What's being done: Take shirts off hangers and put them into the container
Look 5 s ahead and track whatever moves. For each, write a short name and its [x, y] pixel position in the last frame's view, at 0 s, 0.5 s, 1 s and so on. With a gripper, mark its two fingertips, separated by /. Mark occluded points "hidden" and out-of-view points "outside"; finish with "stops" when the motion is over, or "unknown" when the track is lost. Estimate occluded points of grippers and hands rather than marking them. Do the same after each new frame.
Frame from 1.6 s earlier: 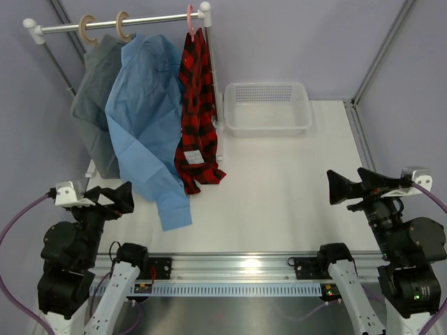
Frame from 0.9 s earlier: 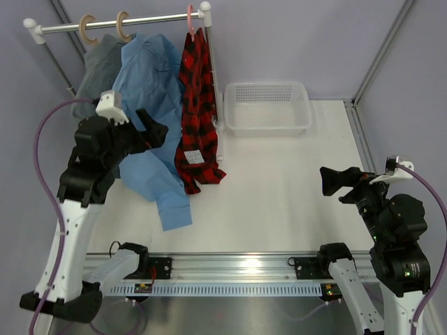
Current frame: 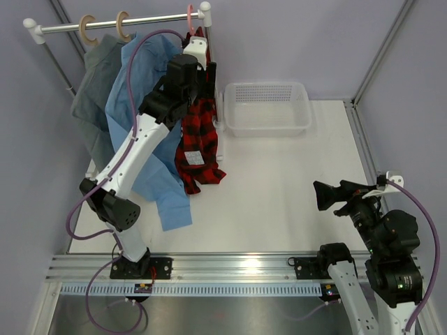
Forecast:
red plaid shirt: [198, 122] [199, 122] [199, 121] [195, 123] [188, 142] [199, 162] [225, 187] [227, 203] stops
pink plastic hanger: [196, 56] [200, 56] [201, 54] [191, 66] [183, 104] [206, 127] [245, 150] [254, 168] stops
robot's left gripper: [189, 80]/[209, 83] [191, 76]/[202, 78] [192, 76]/[193, 76] [171, 76]/[173, 76] [161, 145]/[163, 145] [164, 154]/[165, 155] [210, 171]/[211, 172] [222, 176]/[223, 177] stops
robot's right gripper: [316, 181]/[341, 180] [315, 182]/[340, 181] [315, 183]/[340, 182] [315, 184]/[340, 182] [315, 184]/[340, 181] [314, 179]/[339, 177] [307, 171]/[331, 168] [280, 149]/[300, 143] [242, 150]/[260, 141] [235, 141]/[252, 135] [231, 136]/[243, 132]

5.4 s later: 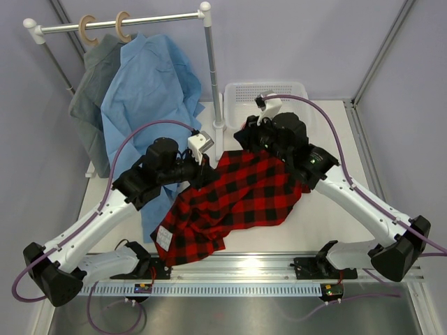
red plaid shirt: [227, 203] [229, 202] [230, 202] [230, 201] [235, 199] [240, 202] [244, 206] stops
pink plastic hanger: [252, 167] [259, 163] [260, 163] [266, 161] [268, 159] [269, 165] [269, 173] [266, 176] [263, 177] [259, 177] [253, 176]
robot's left gripper: [219, 175]/[221, 176] [218, 154]/[229, 163] [233, 150]/[241, 155] [234, 154]/[234, 154] [205, 170]/[205, 170] [204, 185]/[206, 186] [198, 170]/[213, 184] [230, 166]/[240, 178] [244, 179]/[248, 186] [244, 180]/[244, 180] [229, 180]/[229, 180]
robot's right gripper: [236, 134]/[241, 133] [246, 133]/[251, 131] [247, 134]/[252, 131] [252, 133]/[257, 131] [273, 127]/[279, 126] [277, 126]/[283, 126] [277, 137]/[283, 135] [266, 142]/[271, 139] [260, 142]/[265, 140] [260, 143]/[265, 140] [279, 146]/[299, 142]

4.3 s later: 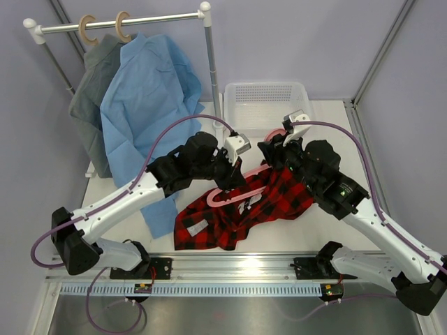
pink plastic hanger: [261, 177] [255, 176] [249, 175] [240, 174] [212, 178] [184, 160] [166, 102] [171, 56] [172, 56] [167, 62] [169, 64]
robot's left gripper: [245, 182]/[246, 182] [232, 181]/[233, 181] [228, 180]/[229, 180] [228, 180]/[228, 181] [201, 197]/[202, 197] [172, 179]/[172, 180] [164, 115]/[165, 115] [168, 70]/[169, 70] [169, 73]/[170, 73] [149, 83]/[173, 83] [120, 130]/[151, 131]
robot's right gripper: [260, 143]/[265, 140] [269, 145]/[287, 138] [270, 160]/[288, 157] [272, 165]/[272, 165] [312, 162]/[312, 162] [307, 175]/[307, 175] [287, 185]/[297, 187] [282, 185]/[299, 186] [281, 186]/[299, 188] [281, 184]/[303, 187] [285, 181]/[307, 187]

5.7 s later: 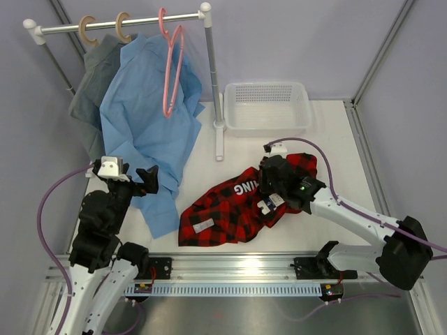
red plaid shirt: [244, 201] [244, 201] [244, 201] [249, 199] [259, 193] [259, 193] [257, 193] [258, 167] [275, 43] [280, 70] [272, 96]
robot's left gripper: [129, 164]/[156, 165] [119, 166]/[147, 163] [109, 169]/[138, 163] [109, 169]/[137, 163] [110, 169]/[139, 163] [111, 168]/[140, 163] [112, 168]/[140, 163] stops
robot's right gripper: [260, 181]/[263, 181] [226, 194]/[246, 180] [203, 225]/[212, 203] [216, 199]/[216, 199] [281, 176]/[281, 176] [274, 188]/[298, 192] [267, 193]/[278, 195] [273, 140]/[273, 140] [303, 2]/[304, 2] [283, 43]/[283, 43] [275, 84]/[275, 84]

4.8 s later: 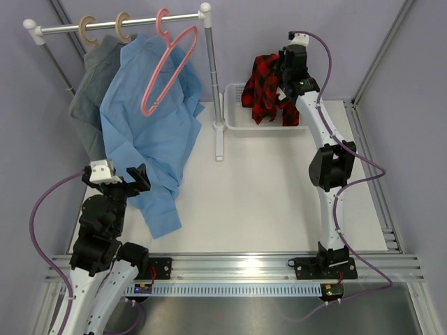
red plaid shirt: [274, 91] [269, 107] stops
light blue shirt: [150, 124] [150, 124] [150, 124] [151, 125] [152, 126] [153, 126] [153, 127] [154, 128] [153, 129] [153, 130] [156, 146]
beige wooden hanger: [138, 61] [138, 61] [138, 61] [138, 61] [138, 61] [138, 61] [138, 61] [137, 62] [132, 65] [127, 67] [132, 105]
robot's left gripper: [115, 168]/[143, 164] [116, 168]/[143, 164] [116, 168]/[143, 164] [121, 166]/[148, 162] [103, 107]/[136, 104] [95, 80]/[124, 75] [106, 81]/[127, 78] [122, 86]/[135, 85] [131, 84]/[133, 84] [121, 83]/[123, 83] [126, 145]/[128, 145]
robot's right gripper: [279, 66]/[280, 66] [269, 101]/[273, 102] [258, 110]/[269, 113] [274, 67]/[297, 71] [291, 147]/[313, 145] [292, 175]/[312, 168] [291, 178]/[310, 171] stops

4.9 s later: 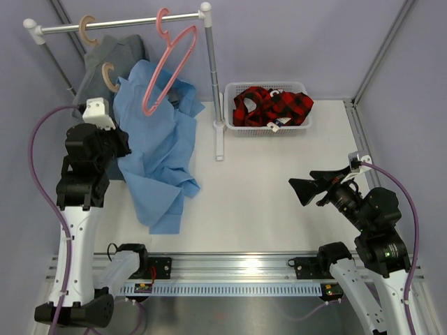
light blue shirt: [155, 142] [160, 162] [165, 176] [182, 157] [209, 166] [234, 193] [234, 194] [234, 195] [234, 195] [235, 193] [236, 191]
beige wooden hanger: [129, 100] [146, 127] [162, 145] [187, 116] [231, 122] [267, 160] [268, 163] [269, 163] [269, 163] [273, 160] [278, 157]
robot's left gripper: [125, 134]/[126, 134] [127, 175]/[129, 175] [145, 185]/[146, 185] [155, 163]/[156, 164] [188, 146]/[188, 147] [235, 172]/[236, 173] [236, 177]/[237, 178] [238, 180]/[239, 181] [238, 179]/[239, 180] [234, 172]/[243, 182] [236, 168]/[246, 179]
robot's right gripper: [291, 179]/[310, 171] [291, 177]/[310, 171] [291, 176]/[311, 170] [289, 175]/[309, 169] [289, 169]/[310, 164] [285, 153]/[306, 147] [258, 149]/[279, 141] [254, 142]/[271, 137] [258, 139]/[263, 138] [267, 137]/[272, 135] [274, 134]/[279, 132]

